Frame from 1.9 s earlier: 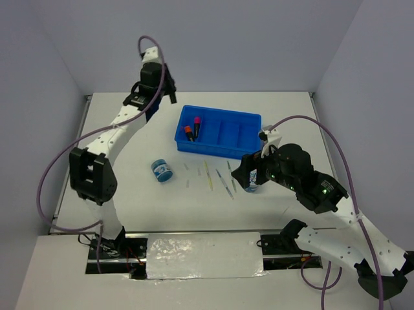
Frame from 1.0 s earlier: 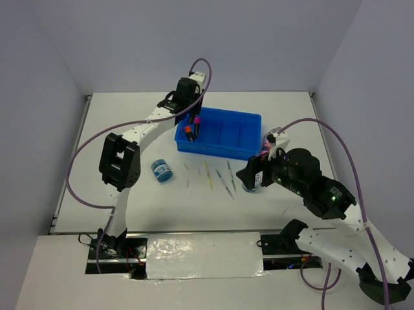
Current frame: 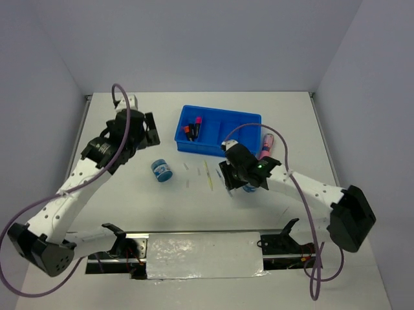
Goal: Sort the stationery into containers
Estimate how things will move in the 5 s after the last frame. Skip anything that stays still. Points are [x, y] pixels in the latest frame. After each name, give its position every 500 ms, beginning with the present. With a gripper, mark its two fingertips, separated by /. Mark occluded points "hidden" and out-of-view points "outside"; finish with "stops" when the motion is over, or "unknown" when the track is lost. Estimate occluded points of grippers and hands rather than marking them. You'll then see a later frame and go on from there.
thin blue pen: [225, 184] [225, 184] [223, 184] [226, 171] [233, 167] [240, 173] [238, 175] [231, 183] [218, 187] [212, 183] [212, 181]
clear pen cap: [188, 183] [188, 183] [188, 183] [188, 183] hidden hidden hidden hidden [205, 150] stops
robot's left gripper: [130, 139]/[154, 134] [116, 158]/[141, 153] [119, 157]/[144, 153] [147, 168]/[170, 169] [178, 182]/[192, 184] [184, 181]/[193, 183] [187, 182]/[189, 182] [188, 178]/[189, 178] [201, 154]/[202, 154] [205, 147]/[206, 147] [207, 149]/[208, 150]
robot's right gripper: [226, 185]/[235, 181] [219, 183]/[226, 179] [219, 184]/[222, 182] [223, 177]/[223, 177] [234, 166]/[234, 166] [239, 170]/[239, 170] [238, 172]/[238, 172] [230, 179]/[230, 179] [214, 188]/[214, 188] [211, 182]/[211, 182] [211, 180]/[211, 180]

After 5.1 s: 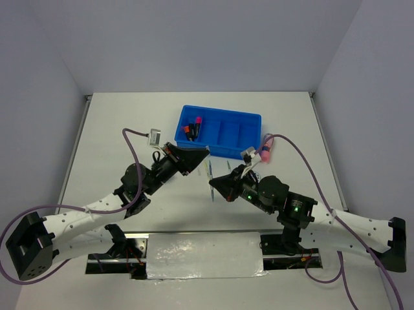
thin blue pen: [212, 181] [212, 178] [212, 176] [215, 173] [215, 170] [215, 171] [214, 174] [211, 175] [211, 175] [207, 168] [202, 162]
robot's left gripper: [207, 150]/[208, 150] [208, 150]/[209, 151] [209, 152]/[210, 152] [212, 152]/[213, 152] [216, 155]/[219, 158] [219, 163]/[220, 163] [216, 159]/[220, 169] [209, 146]/[219, 163] [210, 148]/[215, 154] [212, 149]/[212, 150] [199, 143]/[200, 144]
robot's right gripper: [211, 180]/[211, 180] [212, 178]/[212, 178] [211, 177]/[211, 177] [214, 172]/[214, 172] [215, 166]/[215, 166] [208, 173]/[215, 167] [209, 174]/[209, 173] [206, 175]/[207, 174] [205, 177]/[206, 175] [204, 170]/[205, 169] [197, 162]/[198, 161]

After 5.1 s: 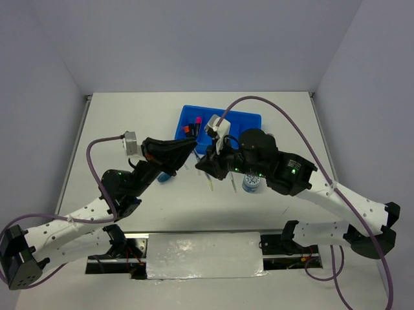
thin blue pen: [201, 162] [198, 158] [200, 147] [207, 111] [210, 123] [213, 133] hidden [213, 133] stops
thin yellow pen: [208, 176] [208, 176] [208, 176] [208, 176] [208, 176] [208, 176] [208, 176] [209, 175] [213, 171] [227, 165] [246, 172]
clear pen cap: hidden hidden [202, 125] hidden hidden hidden hidden [219, 125] stops
robot's left gripper: [198, 143]/[199, 144] [198, 138]/[199, 139] [183, 122]/[207, 126] [136, 134]/[163, 131] [130, 151]/[156, 152] [135, 152]/[160, 154] [134, 159]/[160, 159] [138, 163]/[163, 163] [144, 166]/[169, 167] [173, 173]/[194, 174] [197, 170]/[207, 169]
robot's right gripper: [196, 162]/[197, 160] [194, 160]/[195, 159] [193, 149]/[194, 148] [205, 107]/[207, 107] [209, 120]/[211, 120] [205, 119]/[217, 120] [196, 157]/[206, 154] [207, 176]/[214, 173] [209, 176]/[210, 175] [229, 167]/[230, 167] [246, 173]/[247, 173]

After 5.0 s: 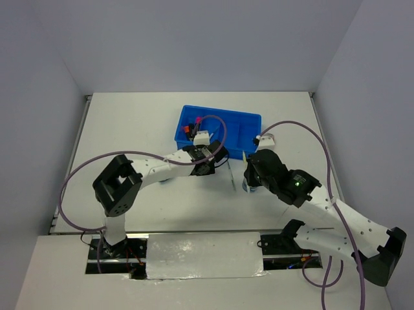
thin yellow pen: [246, 172] [248, 174] [246, 176] [239, 181] [217, 183] [213, 183] [211, 182] [210, 179] [210, 179] [210, 175] [206, 168]
robot's left gripper: [197, 170]/[206, 169] [195, 170]/[203, 169] [196, 171]/[200, 171] [195, 174]/[195, 174] [204, 155]/[204, 155] [202, 150]/[202, 150] [205, 153]/[205, 153] [206, 154]/[206, 154] [207, 154]/[207, 154] [205, 152]/[205, 152] [204, 150]/[205, 151]
robot's right gripper: [246, 173]/[247, 173] [248, 177]/[249, 176] [247, 178]/[248, 178] [238, 182]/[239, 182] [217, 186]/[217, 186] [210, 190]/[210, 189] [210, 185]/[210, 184] [210, 184]/[211, 183] [210, 181]/[211, 181] [210, 176]/[210, 175] [205, 170]/[206, 169]

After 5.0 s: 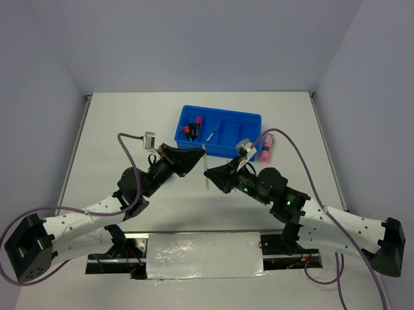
thin yellow pen: [206, 169] [205, 159] [208, 168] [206, 170] [204, 170] [204, 169] [197, 160] [199, 151] [203, 143] [207, 135] [210, 122]
clear pen cap: [204, 149] [201, 139] [207, 148] [204, 152] hidden hidden hidden hidden hidden [208, 116] hidden
robot's left gripper: [204, 150]/[205, 151] [207, 156]/[208, 157] [210, 164]/[210, 165] [207, 156]/[212, 166] [204, 142]/[210, 151] [207, 146]/[209, 148] [199, 138]/[200, 139] [188, 139]/[189, 140] [193, 130]/[207, 137] [136, 100]/[162, 93] [139, 144]/[164, 143]
robot's right gripper: [205, 170]/[206, 170] [205, 162]/[206, 162] [197, 176]/[200, 169] [197, 177]/[197, 175] [195, 180]/[196, 178] [195, 178]/[196, 177] [190, 167]/[191, 165] [188, 170]/[189, 168] [185, 166]/[185, 164] [198, 149]/[200, 148] [208, 119]/[210, 119]

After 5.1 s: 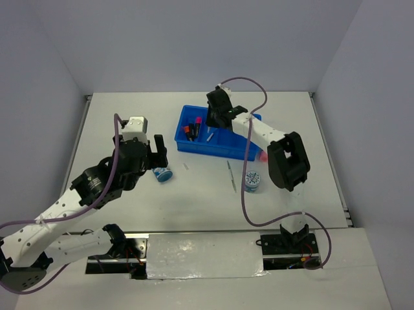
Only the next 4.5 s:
thin yellow pen: [210, 118] [209, 128] [203, 130] stops
thin green pen: [232, 176] [232, 176] [232, 176] [232, 176] [232, 176] [228, 177] [236, 169] [246, 173] [243, 175] [238, 177]
robot's left gripper: [140, 148]/[165, 148] [140, 152]/[165, 153] [143, 153]/[168, 154] [142, 156]/[167, 157] [151, 159]/[175, 162] [155, 158]/[179, 161] [176, 161]/[197, 158] [180, 162]/[189, 159] [180, 166]/[187, 163] [184, 166]/[186, 165]
robot's right gripper: [208, 123]/[209, 123] [207, 129]/[210, 129] [207, 116]/[220, 118] [229, 162]/[236, 160] [227, 174]/[234, 173] [227, 174]/[227, 174] [233, 169]/[233, 169] [246, 170]/[246, 170] [245, 173]/[245, 173] [243, 174]/[243, 174]

